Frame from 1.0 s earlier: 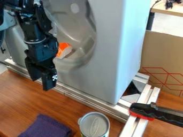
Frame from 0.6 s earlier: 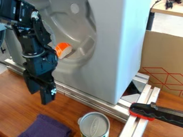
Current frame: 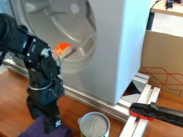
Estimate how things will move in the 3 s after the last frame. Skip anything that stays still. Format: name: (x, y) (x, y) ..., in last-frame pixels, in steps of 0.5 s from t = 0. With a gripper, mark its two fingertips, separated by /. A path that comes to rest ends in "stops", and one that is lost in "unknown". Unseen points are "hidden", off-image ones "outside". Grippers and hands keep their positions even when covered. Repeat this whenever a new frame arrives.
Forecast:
purple cloth: (44, 135) (44, 135) (40, 131) (31, 121) (22, 111) (4, 111) (1, 114)
black robot gripper: (35, 118)/(48, 133) (31, 131)/(44, 136) (26, 132)/(39, 134) (19, 120)/(32, 126) (12, 108)/(25, 118) (0, 109)/(4, 118) (0, 108)/(0, 118)

